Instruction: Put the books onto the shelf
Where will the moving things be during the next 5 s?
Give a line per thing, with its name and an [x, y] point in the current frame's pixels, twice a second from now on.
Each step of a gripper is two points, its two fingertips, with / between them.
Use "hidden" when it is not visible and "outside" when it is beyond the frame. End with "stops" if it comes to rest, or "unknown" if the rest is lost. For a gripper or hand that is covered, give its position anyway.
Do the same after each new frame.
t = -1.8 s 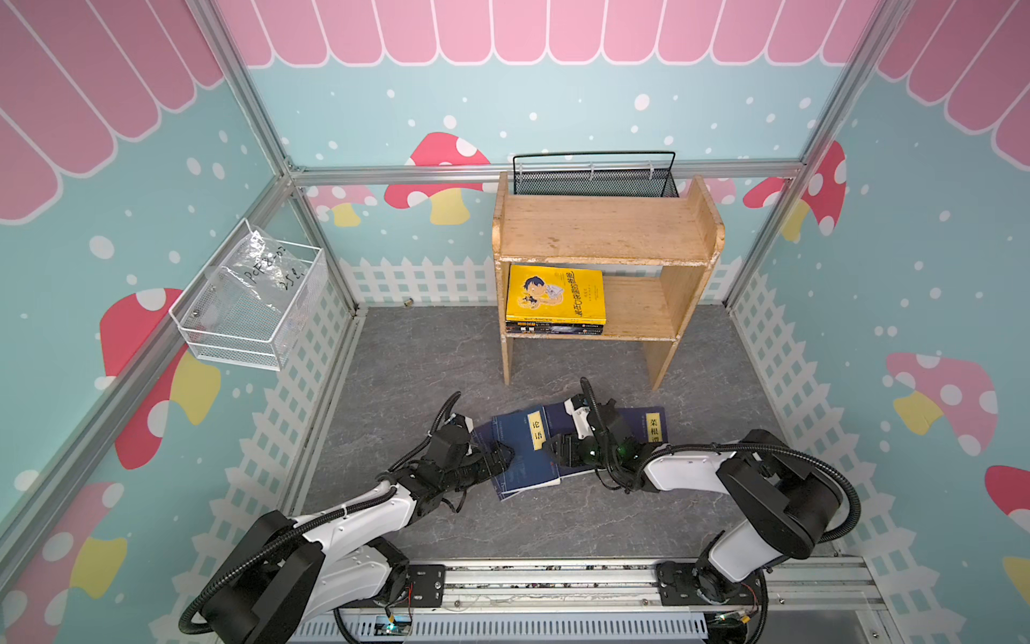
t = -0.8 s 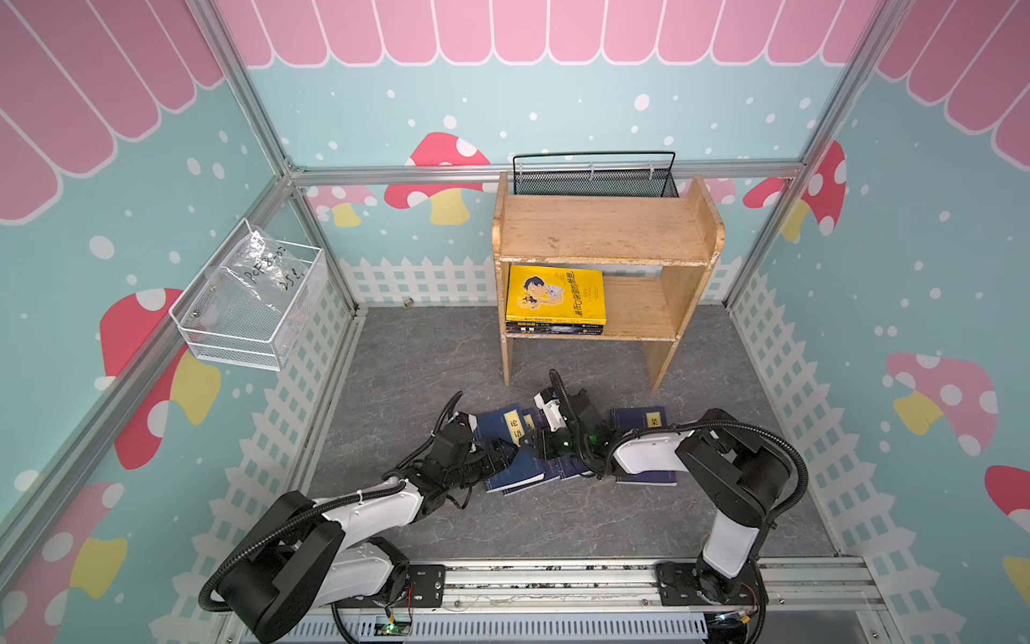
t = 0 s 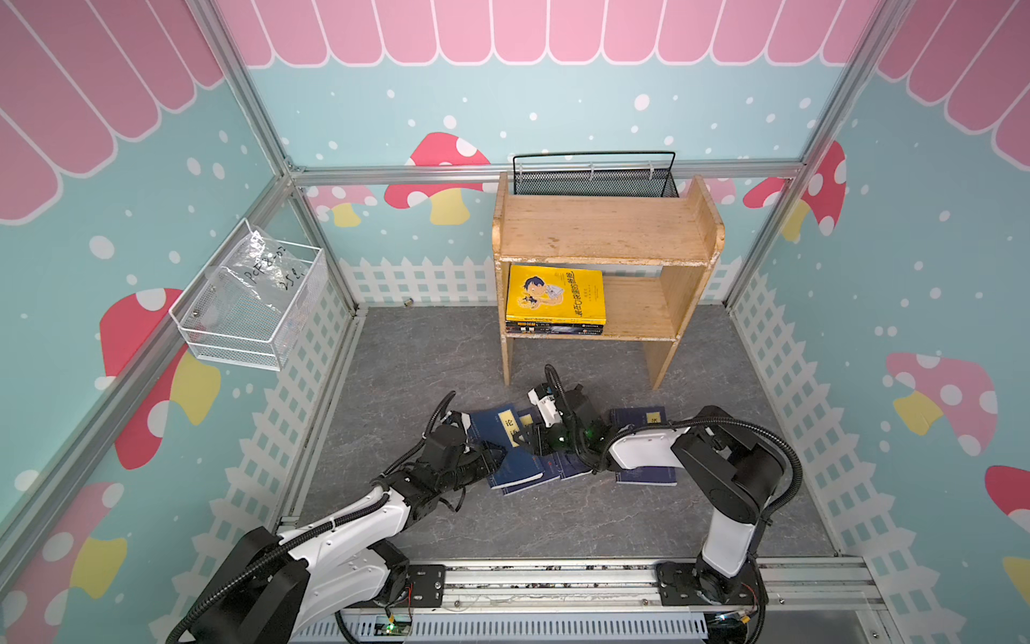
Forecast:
blue book with yellow title label: [505, 446] [493, 423] [478, 381] [488, 297] [536, 239] [538, 236] [544, 237] [564, 242] [567, 248] [570, 252] [562, 211]
robot's left gripper: [492, 458]/[506, 451] [489, 442]/[493, 440] [470, 401]/[472, 401] [482, 309]/[484, 310] [533, 265]/[535, 265] [535, 261]/[537, 261] [536, 264]/[538, 264] [529, 271]/[543, 271] [525, 266]/[533, 266] [528, 257]/[529, 257] [522, 211]/[523, 209]
robot's right gripper: [513, 438]/[523, 435] [503, 420]/[517, 415] [528, 370]/[553, 357] [577, 335]/[608, 323] [554, 314]/[575, 297] [553, 300]/[561, 287] [556, 289]/[556, 286] [583, 287]/[583, 286] [602, 306]/[601, 305] [606, 289]/[605, 283] [638, 260]/[658, 252]

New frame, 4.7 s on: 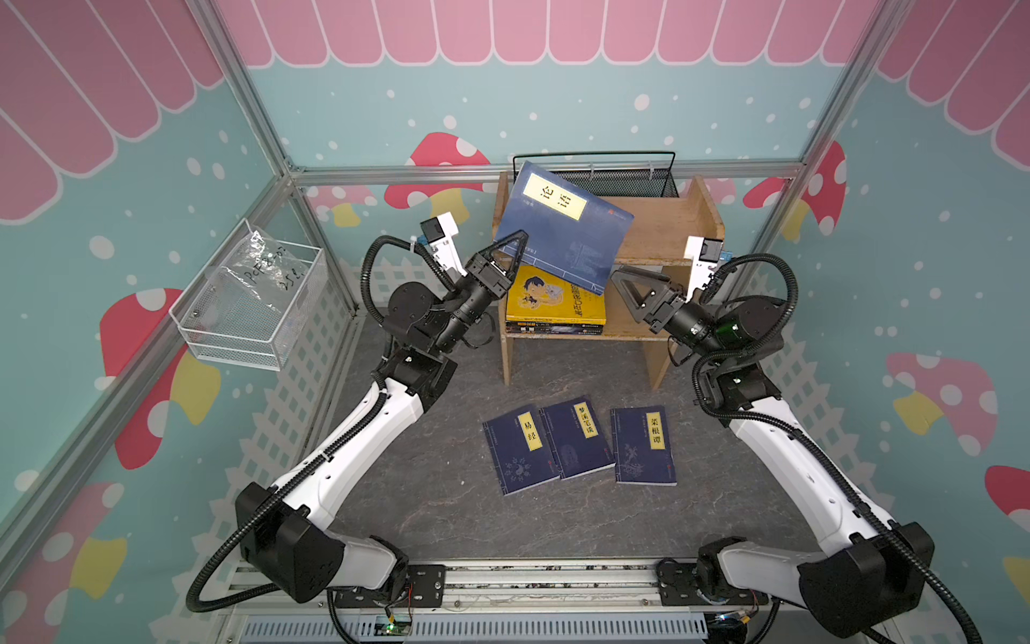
blue book with yellow title label: [563, 227] [560, 196] [562, 214] [558, 223] [554, 230] stops
robot's left gripper: [524, 235]/[525, 234] [528, 209]/[529, 207] [532, 225]/[533, 223] [527, 236]/[535, 220] [515, 246]/[531, 216] [505, 250]/[534, 224] [471, 263]/[508, 260] [489, 262]/[520, 269] [490, 256]/[515, 261] stops
robot's right gripper: [615, 273]/[621, 268] [632, 248]/[664, 240] [598, 246]/[632, 239] [595, 239]/[628, 234] [594, 234]/[624, 229] [593, 232]/[622, 227] [590, 233]/[620, 228] [585, 255]/[619, 242] stops

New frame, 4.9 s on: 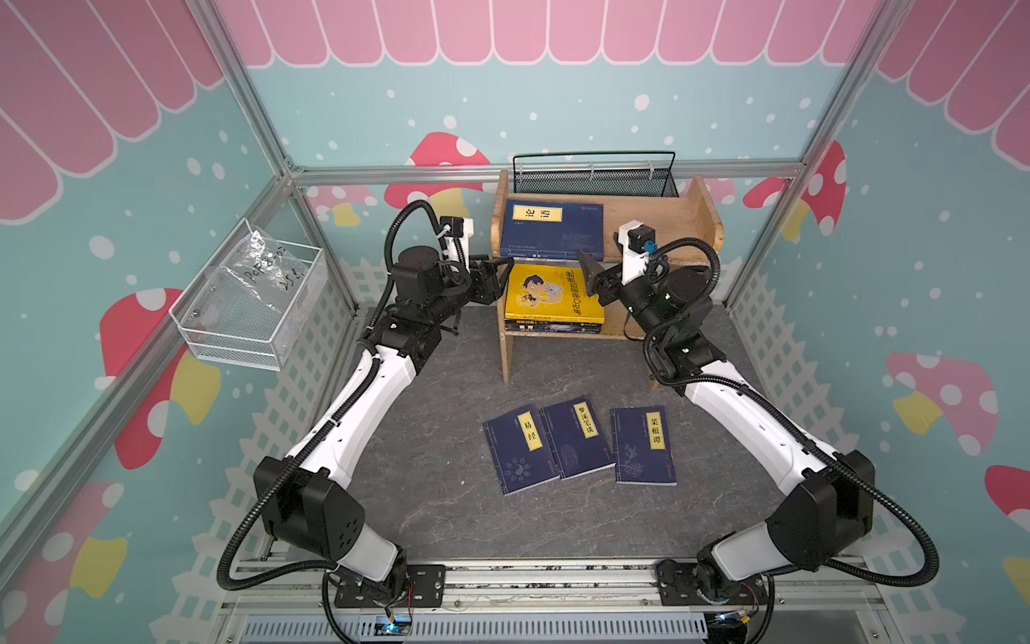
robot's left gripper: [489, 257]/[512, 261] [487, 251]/[512, 256] [487, 253]/[511, 257] [485, 251]/[509, 254] [481, 256]/[505, 259] [464, 259]/[489, 263] [464, 264]/[489, 268] [464, 264]/[489, 268] [465, 272]/[490, 275] [455, 275]/[481, 279] [453, 276]/[479, 279]
robot's right gripper: [580, 251]/[614, 236] [583, 255]/[616, 241] [578, 251]/[612, 238] [575, 248]/[608, 235] [571, 249]/[607, 234] [578, 256]/[615, 241] [580, 250]/[613, 237] [572, 254]/[610, 237] [587, 213]/[627, 212] [568, 227]/[602, 230] [561, 228]/[592, 230]

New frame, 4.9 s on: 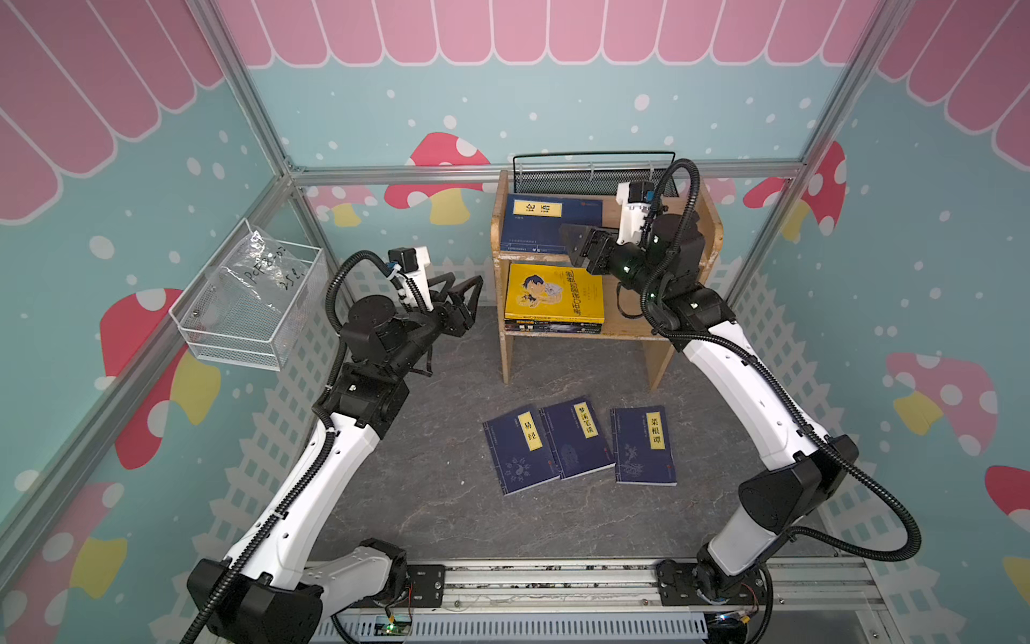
purple book with flower pattern: [521, 449] [521, 449] [521, 449] [521, 449] [523, 448] [526, 444] [525, 441] [522, 443] [535, 401] [547, 377] [549, 373]
robot's left gripper: [454, 276]/[480, 279] [445, 284]/[477, 288] [453, 366]/[485, 353] [473, 452]/[502, 430] [488, 456]/[514, 434] [498, 449]/[517, 432] [516, 422]/[528, 409] [500, 429]/[516, 416] [477, 403]/[496, 395] [516, 386]/[527, 387] [537, 375]/[540, 379]
robot's right gripper: [561, 228]/[592, 230] [593, 224]/[631, 221] [619, 330]/[653, 327] [570, 417]/[592, 416] [544, 434]/[558, 433] [537, 437]/[544, 437] [528, 435]/[533, 434] [530, 434]/[531, 433] [540, 397]/[541, 397] [560, 362]/[561, 362] [562, 363]/[563, 362]

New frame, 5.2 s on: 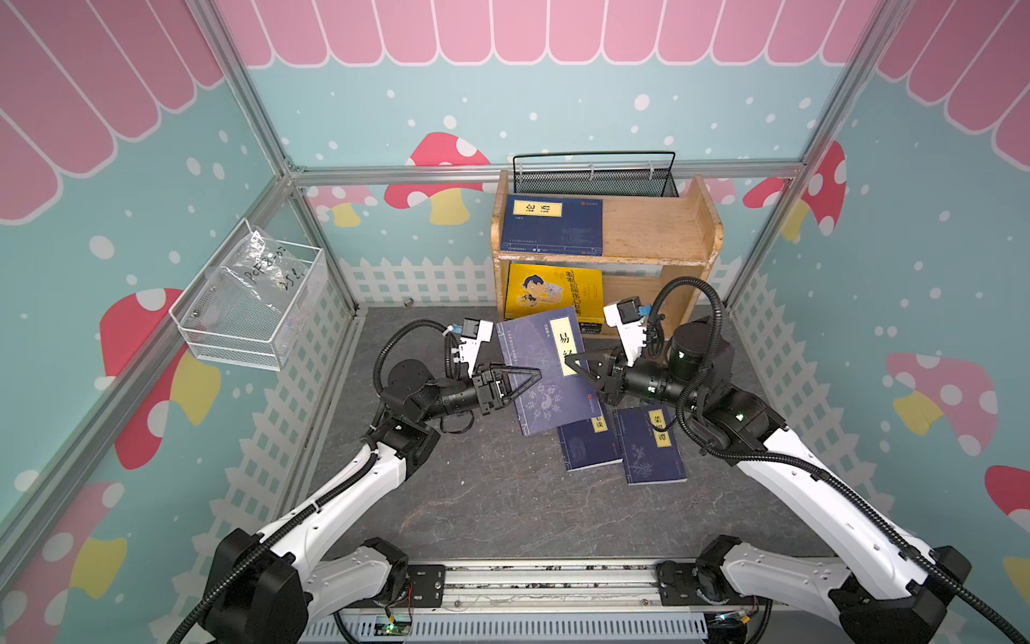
purple book with flower pattern: [549, 372] [544, 351] [504, 240] [533, 223] [558, 217] [581, 217] [591, 221] [580, 211] [569, 186] [563, 196] [560, 201]
robot's left gripper: [539, 373]/[540, 375] [532, 358]/[533, 359] [496, 261]/[497, 261] [526, 238]/[526, 237] [544, 239]/[545, 239] [519, 238]/[528, 235] [519, 230]/[523, 231] [525, 226]/[526, 226] [521, 187]/[522, 186] [524, 206]/[525, 205] [521, 207]/[522, 205]
robot's right gripper: [567, 358]/[568, 357] [567, 344]/[581, 336] [604, 310]/[630, 298] [565, 293]/[574, 277] [568, 268]/[568, 265] [595, 262]/[595, 261] [611, 270]/[611, 269] [605, 260]/[605, 257] [627, 235]/[645, 236] [624, 227]/[648, 229] [612, 220]/[633, 224]

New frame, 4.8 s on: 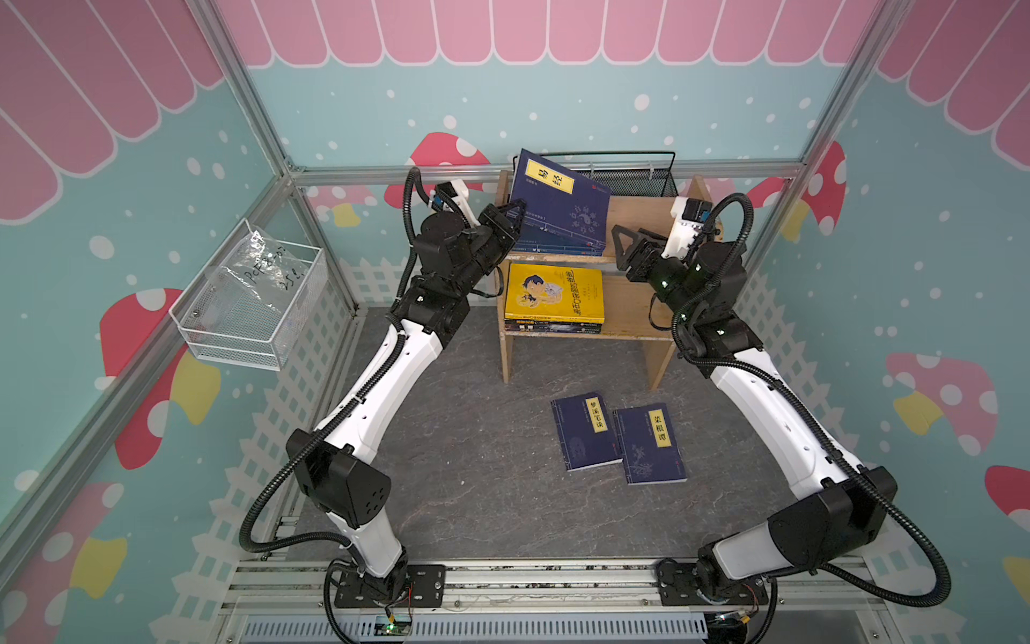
purple book with flower pattern: [560, 200] [560, 203] [555, 211] [553, 219] stops
robot's left gripper: [521, 206]/[522, 204] [521, 208]/[522, 206] [515, 214]/[518, 210] [502, 222]/[512, 204] [470, 248]/[480, 228] [453, 263]/[466, 244] [459, 318]/[479, 305] [522, 417]/[551, 406] [542, 445]/[573, 436] [550, 442]/[580, 432] [559, 437]/[587, 426]
robot's right gripper: [615, 228]/[638, 231] [609, 217]/[628, 221] [596, 216]/[614, 220] [590, 219]/[607, 224] [586, 222]/[603, 225] [584, 230]/[605, 233] [618, 278]/[647, 277] [603, 399]/[629, 401] [589, 414]/[612, 416] [591, 426]/[610, 427] [585, 415]/[594, 416]

